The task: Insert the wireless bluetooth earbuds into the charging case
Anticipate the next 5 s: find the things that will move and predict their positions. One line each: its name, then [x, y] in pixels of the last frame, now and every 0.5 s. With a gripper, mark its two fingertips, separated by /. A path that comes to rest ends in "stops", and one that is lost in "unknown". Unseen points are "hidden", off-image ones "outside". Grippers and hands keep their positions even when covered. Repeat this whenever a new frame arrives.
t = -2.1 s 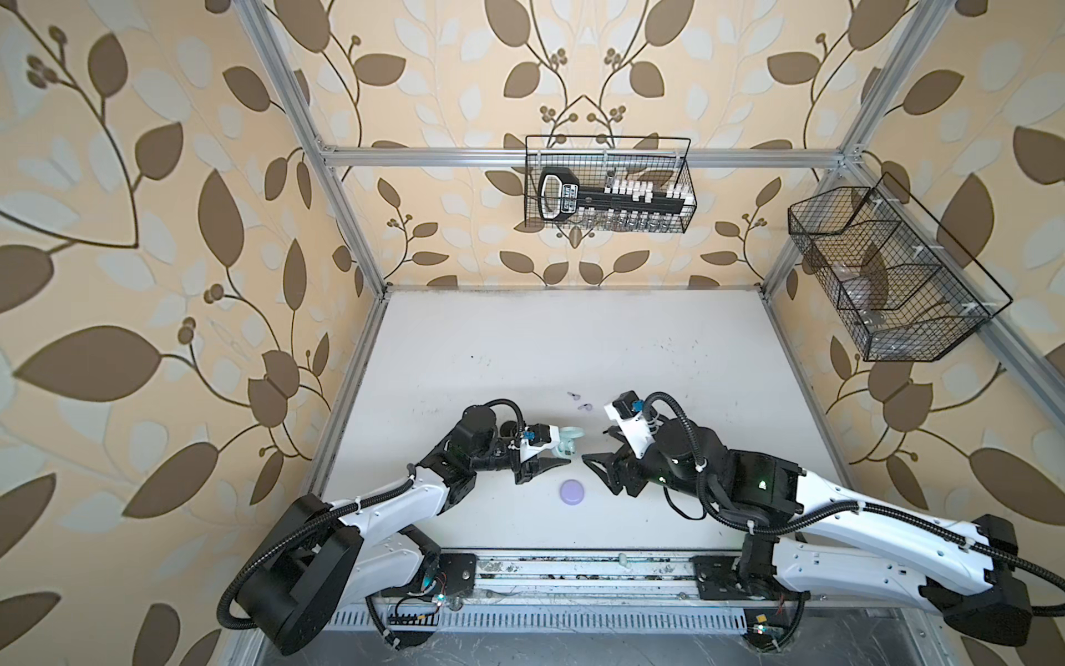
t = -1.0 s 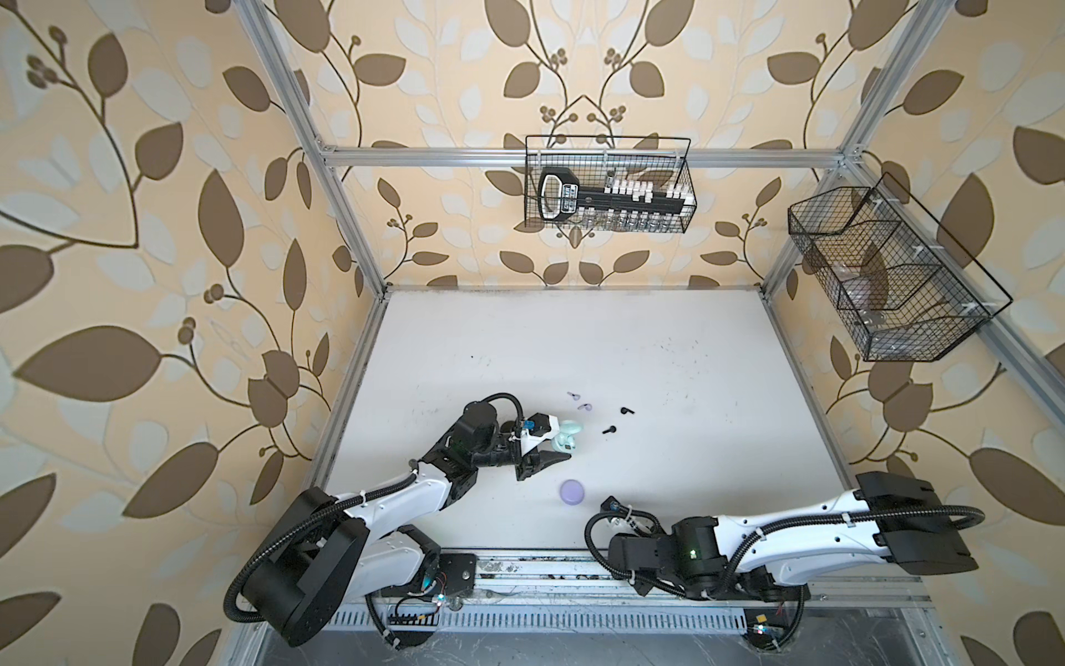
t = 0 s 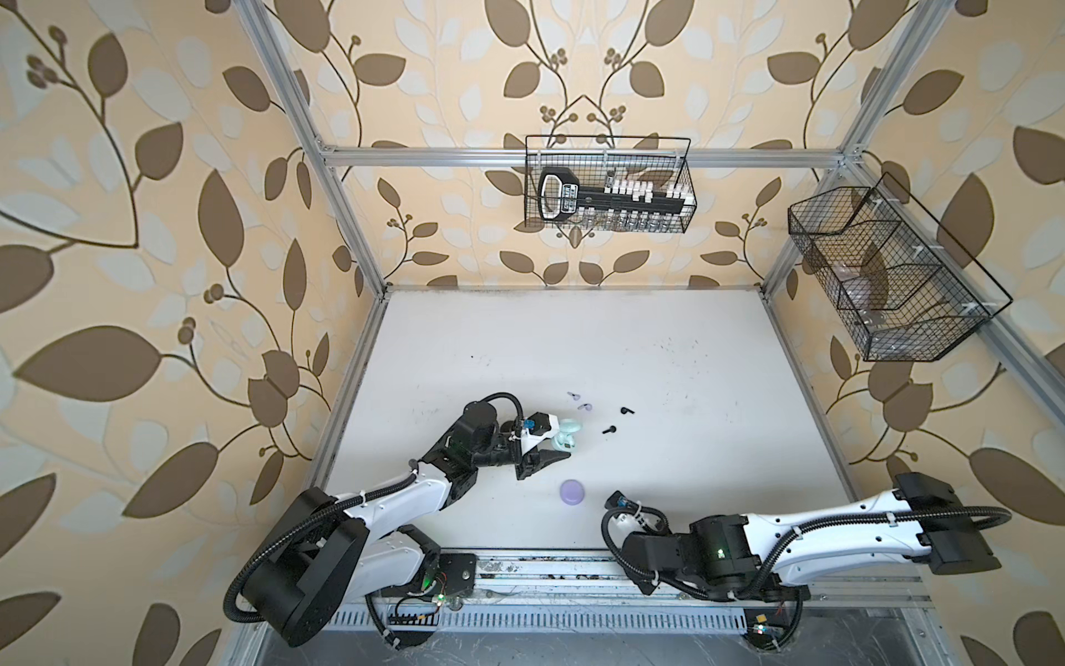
robot's right gripper: [619, 560]/[630, 547] [632, 567]/[641, 558] [636, 534]/[641, 531] [620, 520]/[625, 517] [611, 517]/[624, 509] [620, 514]/[632, 508] [628, 510]/[639, 505] [621, 497]/[632, 494] [620, 499]/[641, 493] [605, 506]/[626, 504] [596, 502]/[612, 500]

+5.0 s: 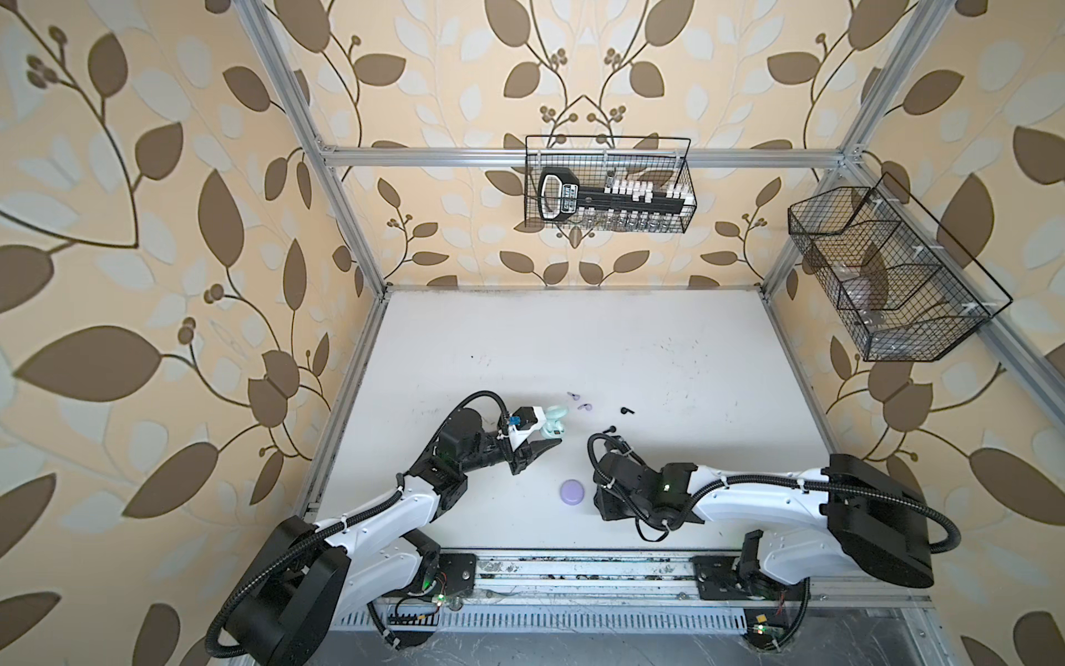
robot's left gripper: [552, 422]/[559, 439] [552, 421]/[559, 439] [552, 423]/[559, 440] [555, 417]/[563, 434] [566, 418]/[573, 435] [568, 419]/[574, 438] [565, 422]/[572, 441] [563, 424]/[570, 442] [560, 428]/[567, 447] [560, 425]/[567, 444] [564, 438]/[569, 459]
robot's right gripper: [596, 502]/[612, 500] [606, 505]/[617, 502] [606, 504]/[611, 503] [588, 453]/[592, 452] [564, 427]/[567, 427] [556, 415]/[558, 415] [556, 422]/[558, 423] [553, 427]/[555, 427] [552, 428]/[558, 429] [556, 426]/[571, 425] [568, 400]/[579, 399]

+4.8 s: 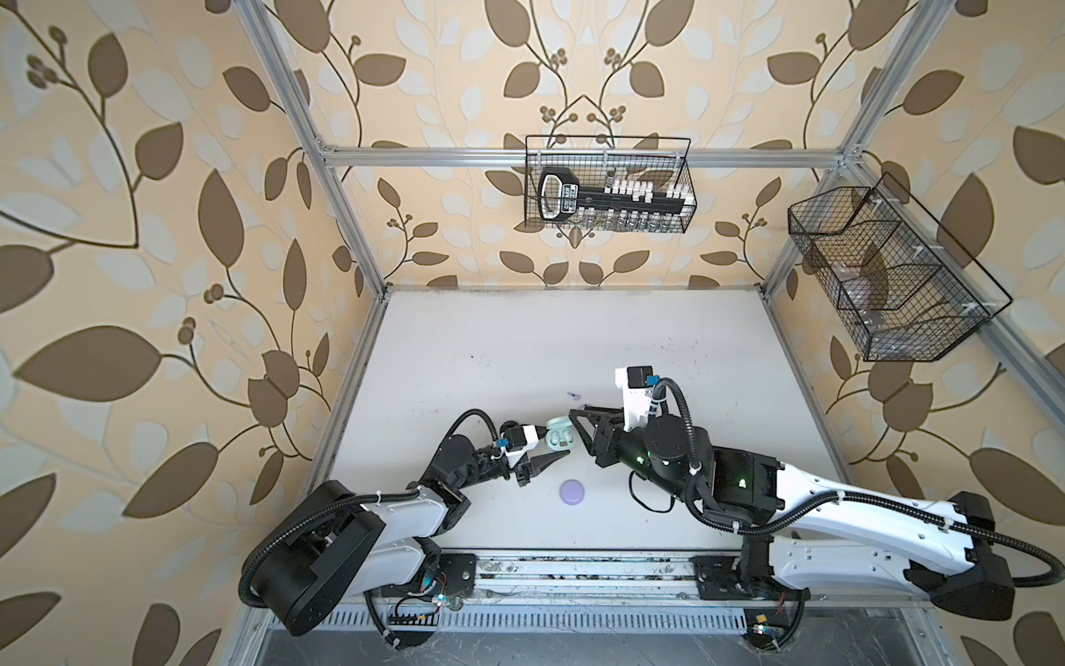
mint green charging case: [559, 433] [559, 441] [557, 436] [536, 396] [538, 385] [537, 390] [536, 397] stops
robot's left gripper: [562, 431]/[568, 451] [563, 437]/[568, 457] [558, 428]/[565, 447] [534, 395]/[546, 404] [537, 381]/[548, 386] [538, 386]/[549, 388] [531, 386]/[549, 390] [523, 376]/[540, 381] [489, 369]/[508, 364] [466, 370]/[495, 360] [473, 382]/[503, 375]
robot's right gripper: [571, 413]/[584, 410] [563, 418]/[572, 416] [563, 443]/[571, 442] [624, 416]/[636, 416] [624, 432]/[637, 432] [623, 432]/[637, 432] [626, 435]/[643, 435] [598, 457]/[620, 450] [555, 494]/[581, 478] [560, 495]/[584, 481] [585, 481]/[610, 474]

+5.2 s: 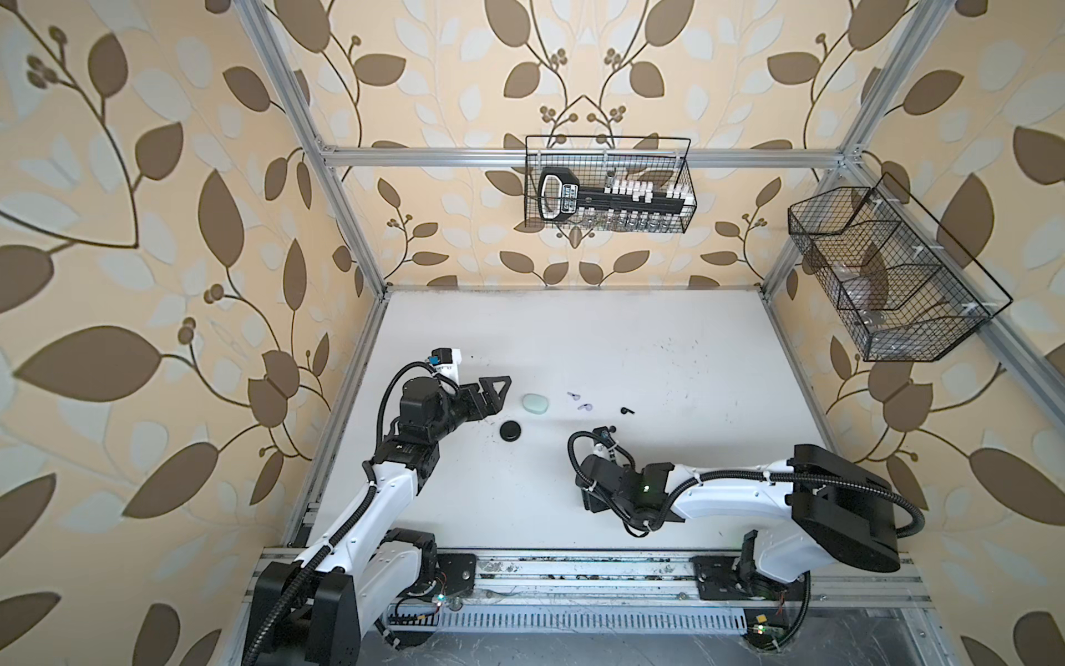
robot's left gripper: [478, 385]/[508, 379] [478, 386]/[507, 380] [477, 386]/[508, 382] [477, 386]/[507, 382] [477, 386]/[508, 382] [512, 389]/[535, 396] [564, 421]/[576, 444] [580, 443]/[588, 465] [583, 446]/[590, 464] [587, 449]/[592, 464] [592, 454]/[594, 462]
robot's right gripper: [582, 485]/[609, 478] [562, 513]/[587, 504] [553, 497]/[583, 484] [563, 500]/[587, 489] [566, 500]/[583, 492] [576, 477]/[591, 464] [588, 463]/[603, 448] stops

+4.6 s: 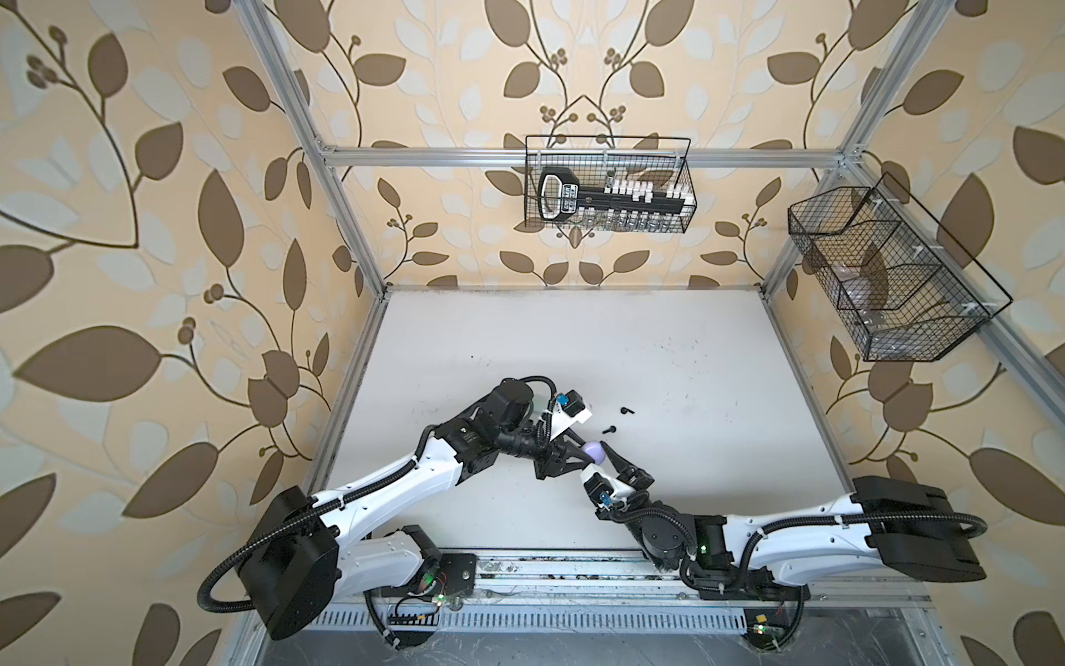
purple charging case: [594, 453] [593, 453] [585, 459] [571, 472] [570, 471] [562, 452] [531, 407] [526, 404] stops
robot's left gripper: [589, 450]/[593, 463] [592, 453]/[594, 462] [578, 466]/[580, 476] [573, 469]/[574, 481] [572, 475]/[572, 486] [561, 449]/[564, 460] [529, 406]/[534, 413] stops
robot's right gripper: [583, 462]/[598, 447] [582, 462]/[597, 446] [588, 476]/[612, 448] [573, 483]/[593, 455] [587, 451]/[608, 430] [615, 396]/[644, 393] [602, 391]/[629, 391] [579, 405]/[599, 403] [588, 411]/[605, 409] [598, 404]/[614, 403] [588, 403]/[607, 401]

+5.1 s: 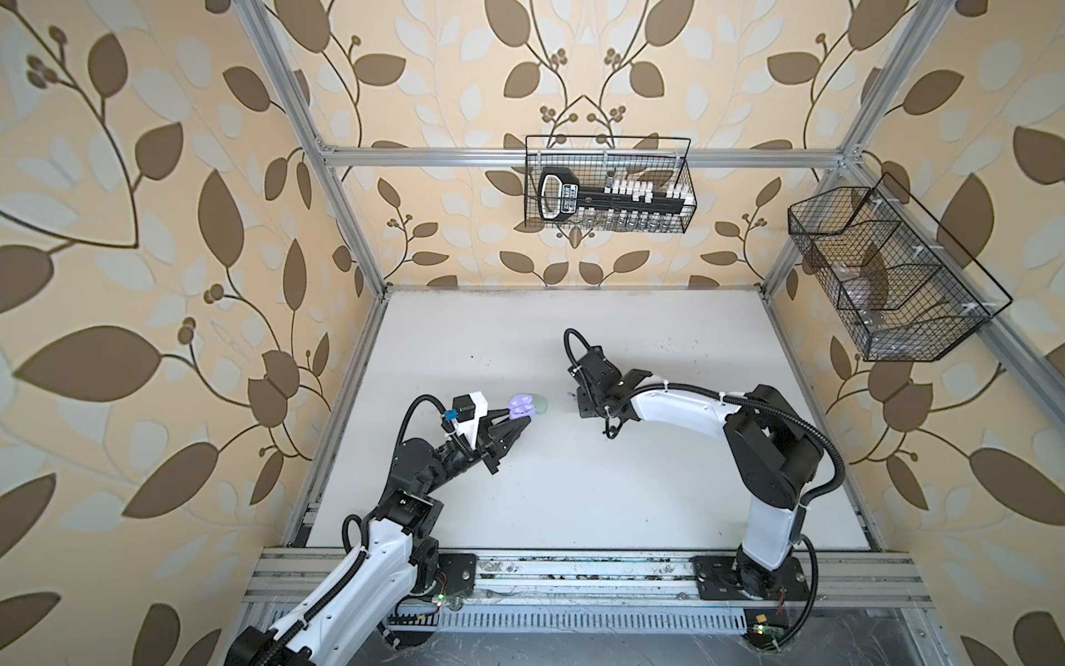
purple charging case: [521, 406] [521, 406] [521, 406] [521, 407] [524, 409] [537, 415] [562, 410] [572, 405] stops
robot's left gripper: [523, 410]/[528, 417] [524, 410]/[529, 418] [523, 410]/[528, 418] [523, 410]/[529, 418] [525, 412]/[530, 419] [540, 420]/[544, 427] [566, 414]/[571, 420] [572, 410]/[577, 416] stops

